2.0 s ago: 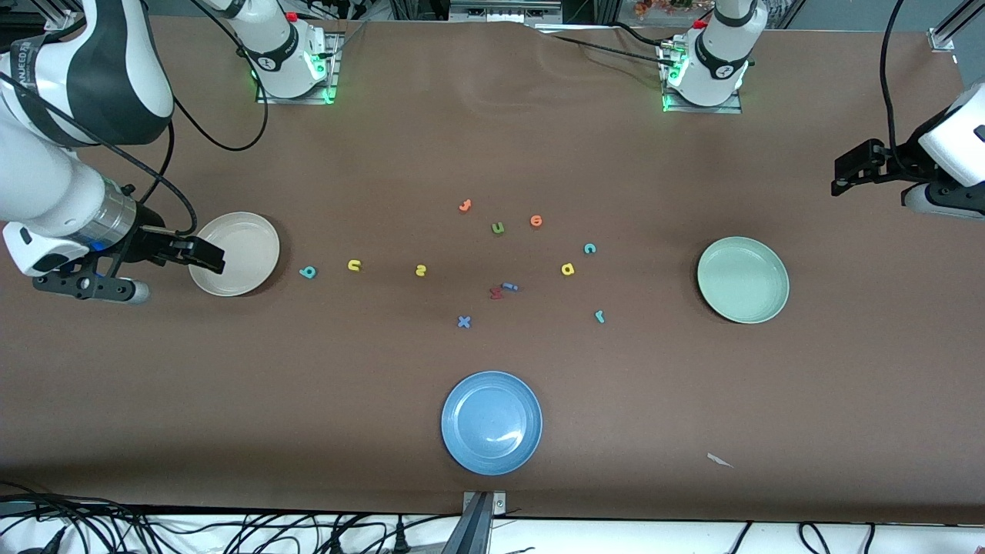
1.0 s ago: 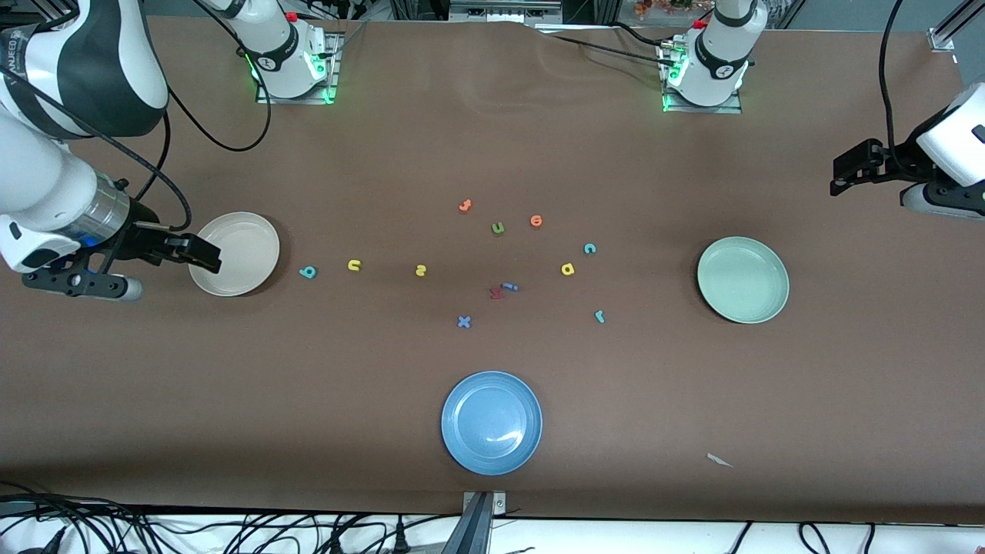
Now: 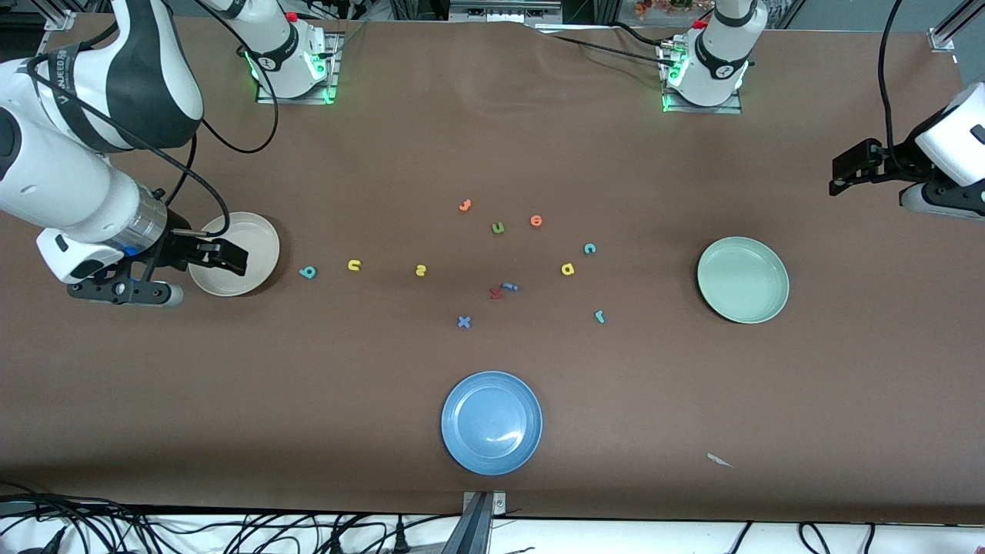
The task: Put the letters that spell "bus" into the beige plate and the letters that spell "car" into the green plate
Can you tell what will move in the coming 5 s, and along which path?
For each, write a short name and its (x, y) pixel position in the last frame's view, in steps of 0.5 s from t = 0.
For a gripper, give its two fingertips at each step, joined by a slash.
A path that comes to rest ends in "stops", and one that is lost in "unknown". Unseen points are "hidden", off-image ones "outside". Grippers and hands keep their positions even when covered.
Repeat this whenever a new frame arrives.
robot's right gripper: (187, 266)/(241, 270) (188, 266)/(241, 271) (188, 266)/(241, 271) (188, 266)/(241, 271) (188, 266)/(242, 271) (188, 266)/(242, 271) (188, 266)/(242, 271) (188, 266)/(242, 271) (189, 266)/(242, 271) (201, 263)/(255, 266) (250, 261)/(302, 262)

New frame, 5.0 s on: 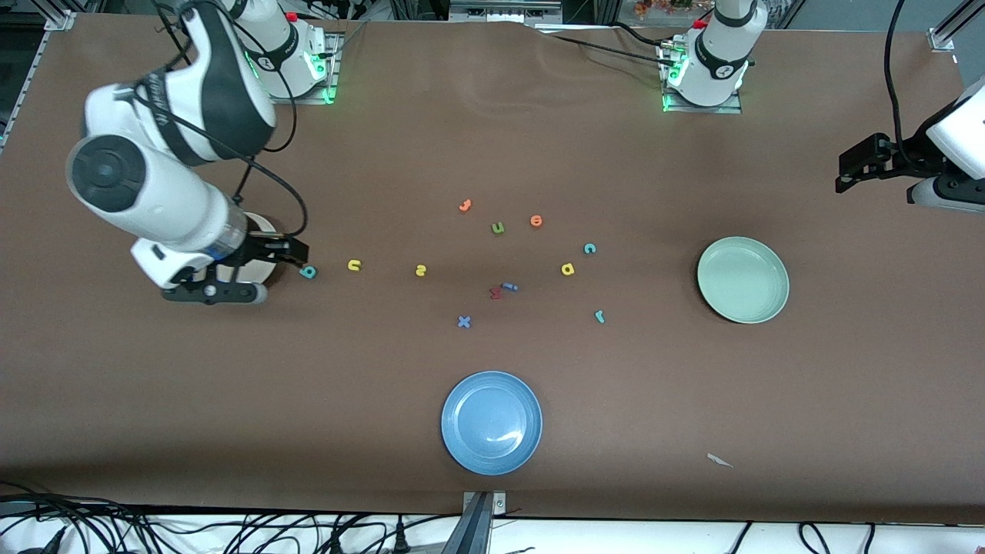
robot's left gripper: (838, 187)/(902, 197) (838, 187)/(902, 197) (837, 187)/(902, 197) (813, 189)/(874, 202) (764, 217)/(820, 233) (704, 233)/(754, 250) (679, 232)/(723, 247) (644, 247)/(683, 263) (613, 244)/(650, 259) (581, 245)/(616, 258) (567, 243)/(602, 255)
robot's right gripper: (245, 261)/(298, 262) (289, 269)/(336, 270) (325, 261)/(365, 263) (333, 261)/(370, 263) (341, 262)/(368, 264) (348, 264)/(362, 264) (350, 264)/(361, 264) (336, 254)/(347, 254) (256, 245)/(268, 244) (221, 250)/(233, 248) (214, 256)/(229, 253)

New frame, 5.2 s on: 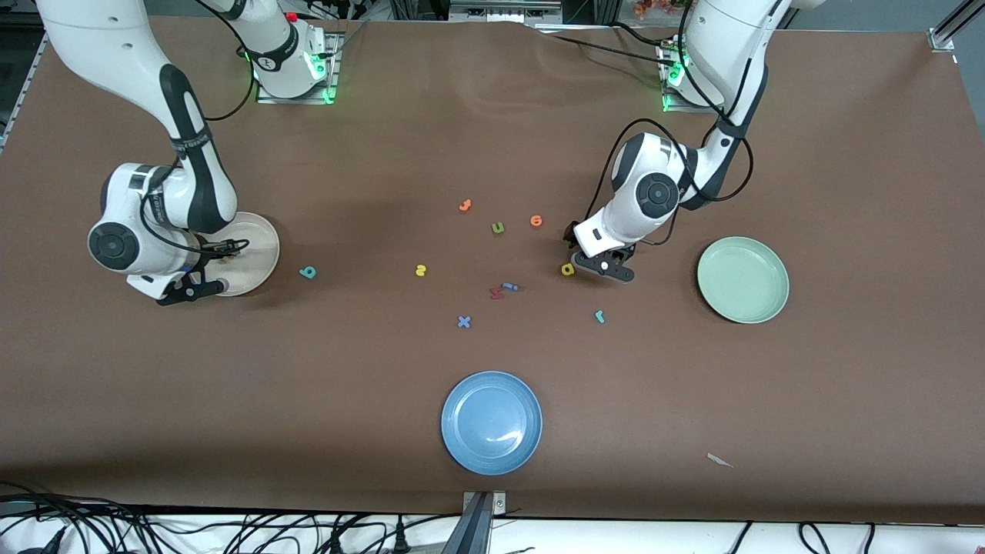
teal letter b: (308, 272) (308, 272) (308, 272) (308, 272) (308, 272) (308, 273) (311, 275) (314, 277) hidden (240, 248) hidden
robot's left gripper: (568, 243)/(600, 254) (575, 246)/(587, 251) (589, 249)/(601, 254) (681, 257)/(694, 261) (716, 264)/(729, 268) (709, 262)/(735, 272) (648, 272)/(677, 283) (607, 296)/(636, 306) (586, 305)/(615, 313) (582, 306)/(607, 313) (589, 310)/(603, 314)
robot's right gripper: (207, 258)/(232, 253) (232, 262)/(274, 253) (277, 277)/(315, 270) (293, 274)/(329, 267) (302, 273)/(329, 268) (307, 273)/(324, 269) (307, 273)/(323, 270) (303, 275)/(318, 272) (240, 256)/(256, 253) (219, 245)/(253, 239) (293, 247)/(336, 244)

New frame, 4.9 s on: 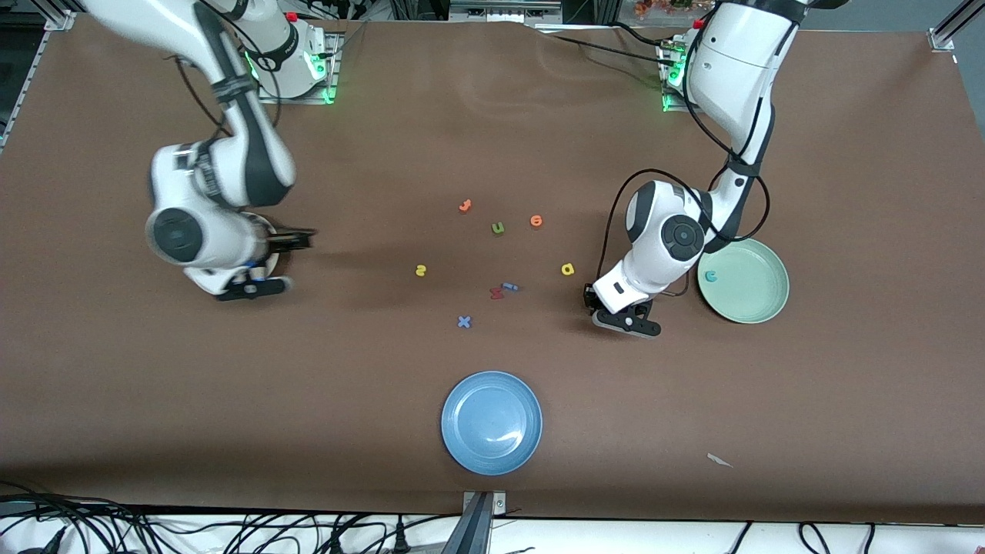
yellow letter s: (420, 271) (420, 271) hidden hidden hidden hidden hidden hidden hidden hidden (263, 242)
robot's left gripper: (589, 310)/(603, 314) (586, 309)/(601, 313) (592, 311)/(599, 313) (593, 312)/(599, 314) (660, 312)/(667, 314) (727, 282)/(733, 285) (746, 278)/(760, 284) (693, 270)/(722, 285) (605, 254)/(635, 265) (564, 260)/(593, 269) (545, 260)/(574, 268)
robot's right gripper: (261, 250)/(304, 245) (368, 258)/(409, 259) (396, 274)/(433, 276) (407, 274)/(436, 275) (419, 277)/(427, 277) (395, 272)/(404, 273) (285, 259)/(296, 259) (248, 247)/(258, 245) (235, 247)/(270, 242) (182, 243)/(233, 235) (127, 231)/(187, 223)

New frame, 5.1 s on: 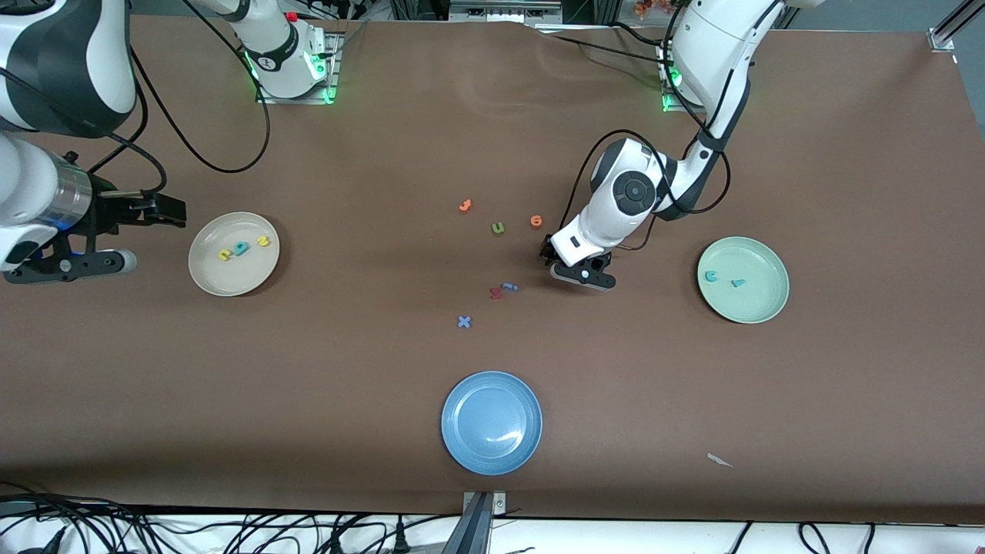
robot's left gripper: (545, 260)/(573, 267) (548, 263)/(570, 269) (552, 265)/(567, 269) (553, 266)/(565, 269) (594, 279)/(607, 281) (695, 279)/(708, 283) (739, 268)/(753, 274) (743, 261)/(777, 276) (759, 250)/(801, 268) (788, 204)/(838, 227) (845, 127)/(910, 146)
robot's right gripper: (120, 228)/(181, 222) (108, 227)/(166, 221) (103, 225)/(163, 224) (86, 226)/(148, 227) (80, 228)/(142, 230) (68, 226)/(132, 229) stops

